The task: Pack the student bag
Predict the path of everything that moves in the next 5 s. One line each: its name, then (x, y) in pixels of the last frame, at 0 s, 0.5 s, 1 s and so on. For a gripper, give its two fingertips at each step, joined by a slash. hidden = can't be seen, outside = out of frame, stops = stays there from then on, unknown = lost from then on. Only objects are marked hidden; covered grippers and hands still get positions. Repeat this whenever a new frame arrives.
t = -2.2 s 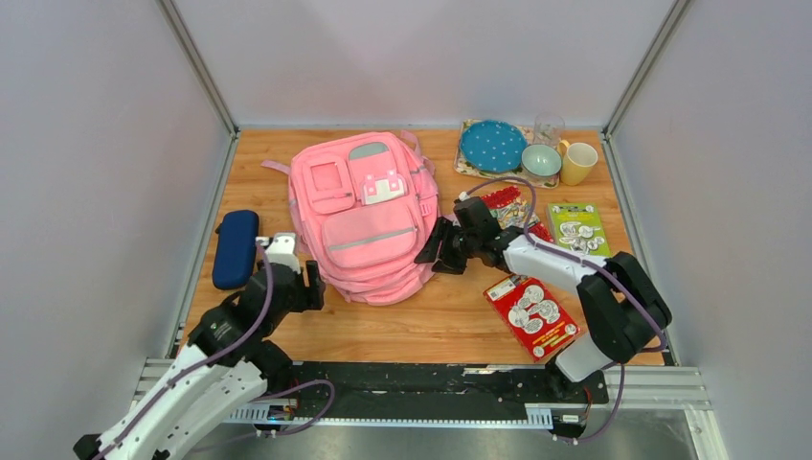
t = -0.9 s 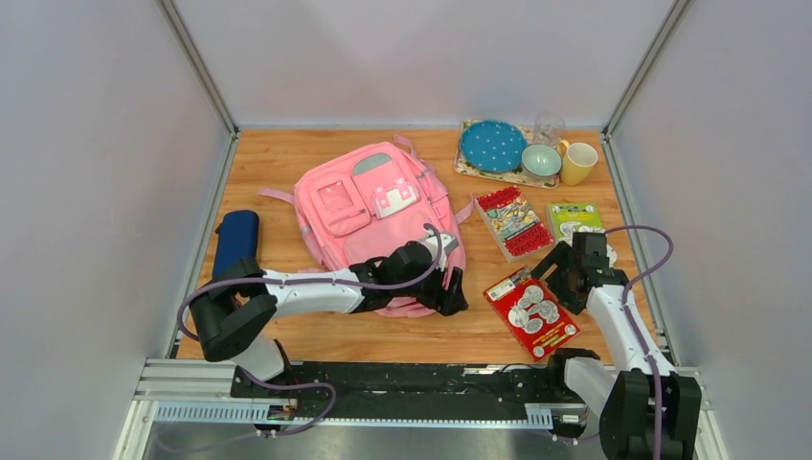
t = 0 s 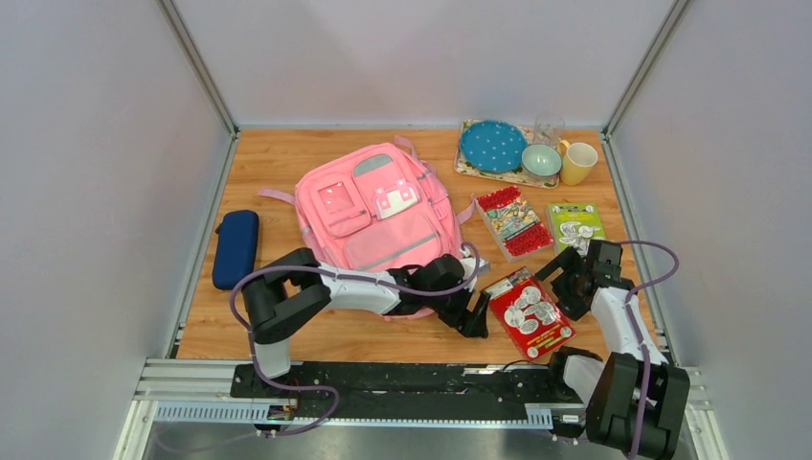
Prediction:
red book with white circles: (528, 314) (510, 325) (507, 326) (504, 327) (499, 328) (497, 310) (492, 281) (482, 270) (463, 267) (427, 248) (427, 245)
robot's left gripper: (466, 318)/(487, 333) (476, 320)/(496, 325) (470, 324)/(488, 334) (468, 324)/(487, 335) (466, 323)/(485, 333) (467, 317)/(486, 325) (453, 269)/(477, 285) (444, 255)/(463, 268) (460, 255)/(461, 256) (415, 247)/(418, 249) (410, 236)/(412, 236)
robot's right gripper: (534, 277)/(555, 303) (514, 293)/(533, 319) (512, 296)/(530, 320) (511, 299)/(530, 322) (505, 304)/(523, 326) (502, 312)/(504, 313) (506, 270)/(509, 272) (491, 262)/(492, 263) (483, 258)/(484, 260) (489, 267)/(503, 279) (444, 274)/(458, 286)

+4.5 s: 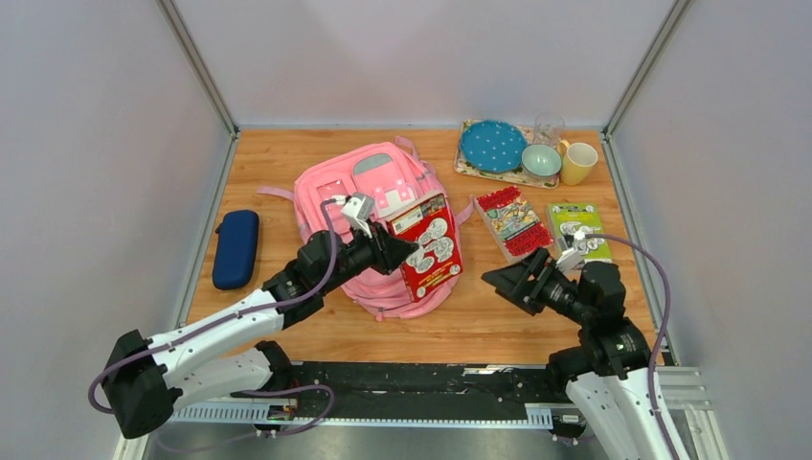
red book with white circles: (425, 247) (428, 244) (430, 242) (433, 240) (472, 257) (506, 272) (507, 276) (502, 282) (474, 281) (441, 280) hidden
robot's left gripper: (413, 242)/(417, 243) (408, 235)/(411, 234) (406, 231)/(407, 230) (406, 242)/(412, 238) (387, 264)/(409, 276) (390, 256)/(406, 280) (397, 259)/(397, 259) (396, 249)/(396, 249) (394, 244)/(394, 244) (398, 249)/(398, 249) (394, 238)/(394, 238)
robot's right gripper: (483, 275)/(496, 287) (442, 269)/(455, 282) (438, 250)/(447, 263) (451, 247)/(452, 248) (513, 262)/(515, 264) (520, 280)/(522, 283) (522, 284)/(524, 286) (518, 289)/(520, 291) (491, 286)/(493, 288) (448, 276)/(450, 279) (399, 244)/(401, 247)

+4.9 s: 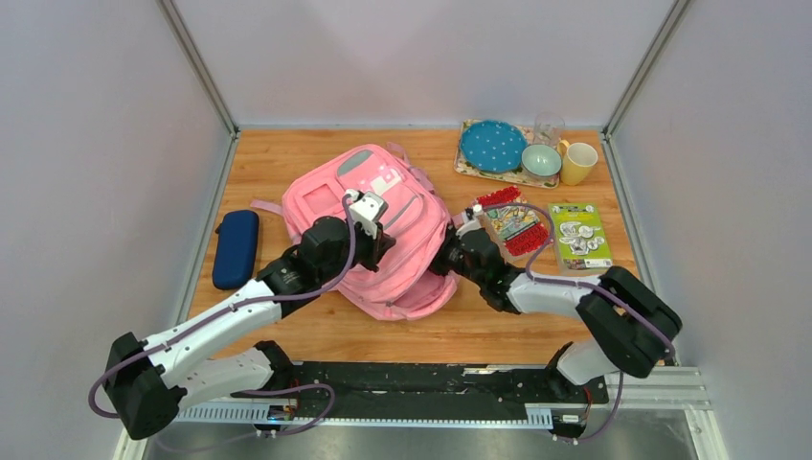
pink backpack: (370, 230) (378, 235) (386, 240) (381, 240) (378, 239) (381, 241) (364, 241) (356, 242) stops
robot's left gripper: (395, 240)/(395, 240) (388, 235)/(388, 235) (394, 233)/(394, 233) (391, 239)/(391, 239) (392, 239)/(392, 239) (390, 243)/(390, 243) (376, 264)/(376, 264) (361, 240)/(378, 249) (422, 220)/(439, 227) (456, 227)/(475, 233) (477, 227)/(497, 233)
robot's right gripper: (404, 247)/(406, 249) (382, 238)/(393, 250) (419, 254)/(439, 267) (437, 281)/(437, 281) (408, 270)/(408, 270) (423, 265)/(427, 268) (468, 271)/(481, 280) (507, 246)/(530, 263) (518, 206)/(539, 224) (520, 196)/(542, 210) (521, 197)/(542, 210)

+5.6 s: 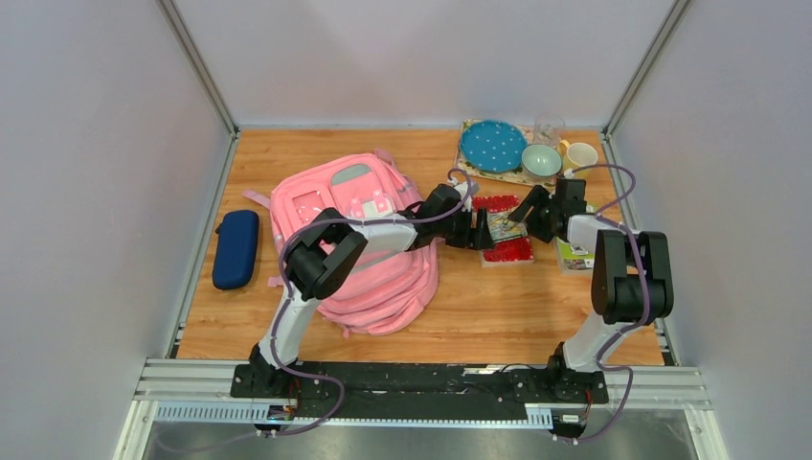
red book with colourful illustration: (502, 230) (500, 236) (499, 245) (497, 251) (495, 258) (490, 257) (486, 255) (482, 252) (480, 258) (480, 264) (473, 263)
robot's left gripper: (475, 244)/(495, 247) (478, 248)/(485, 249) (475, 252)/(485, 253) (477, 260)/(483, 260) (491, 261)/(499, 262) (479, 278)/(479, 278) (460, 262)/(460, 262) (465, 273)/(465, 273) (433, 253)/(448, 269) (443, 235)/(456, 247) (457, 235)/(459, 248)
robot's right gripper: (510, 215)/(527, 228) (507, 222)/(523, 234) (507, 235)/(522, 247) (506, 241)/(521, 254) (499, 244)/(514, 257) (498, 259)/(517, 274) (502, 249)/(516, 261) (488, 253)/(496, 256) (491, 258)/(493, 258) (491, 263)/(491, 263) (492, 266)/(491, 265)

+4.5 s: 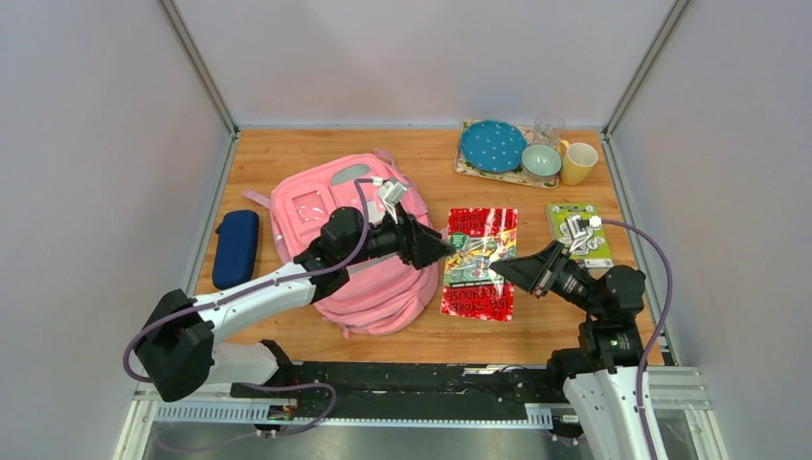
red book with colourful illustration: (480, 264) (473, 263) (467, 262) (405, 248) (413, 242) (416, 245) (425, 246) (483, 252) (491, 258) (494, 264) (481, 270)
robot's left gripper: (442, 236)/(455, 248) (456, 234)/(459, 247) (448, 244)/(448, 246) (387, 241)/(389, 241) (394, 236)/(395, 235) (397, 239)/(397, 239) (395, 243)/(401, 241) (384, 285)/(403, 300) (376, 298)/(391, 319) (382, 307)/(382, 307) (381, 275)/(381, 275)
robot's right gripper: (491, 263)/(491, 263) (492, 266)/(491, 265) (486, 254)/(488, 255) (491, 263)/(502, 273) (458, 272)/(469, 284) (428, 262)/(438, 272) (438, 259)/(439, 261) (491, 271)/(494, 273) (499, 276)/(502, 279) (500, 277)/(503, 280) (488, 291)/(490, 294)

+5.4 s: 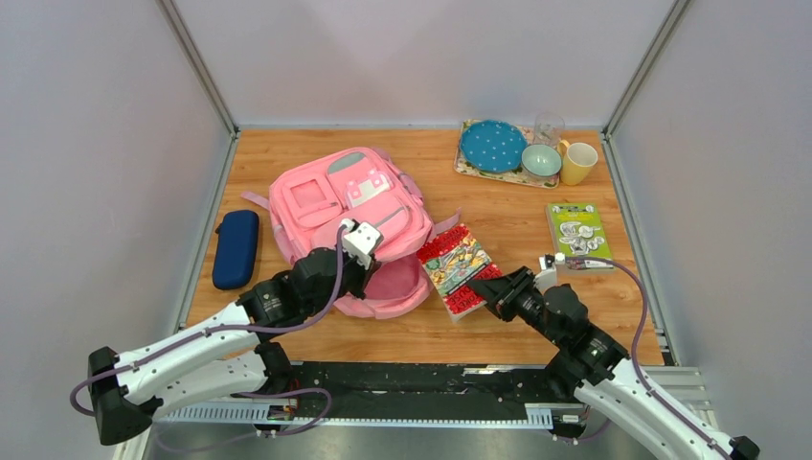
pink backpack: (353, 230) (352, 229) (351, 229) (351, 229) (351, 229) (349, 231) (351, 234) (348, 235) (349, 237) (369, 247) (378, 244)
red book with colourful illustration: (459, 269) (454, 271) (440, 270) (410, 264) (378, 260) hidden hidden hidden hidden hidden hidden
robot's left gripper: (379, 261)/(379, 261) (378, 259)/(378, 259) (380, 259)/(380, 259) (381, 259)/(381, 259) (381, 260)/(381, 260) (376, 262)/(376, 262) (377, 269)/(377, 269) (380, 276)/(380, 276) (379, 281)/(379, 281) (390, 285)/(390, 285) (376, 266)/(376, 266)
robot's right gripper: (468, 283)/(469, 287) (469, 276)/(469, 279) (448, 283)/(449, 287) (420, 263)/(421, 267) (366, 249)/(368, 253) (358, 239)/(363, 247) (362, 254)/(379, 271) (359, 269)/(362, 271) (363, 258)/(377, 268) (400, 272)/(420, 286) (392, 280)/(415, 284)

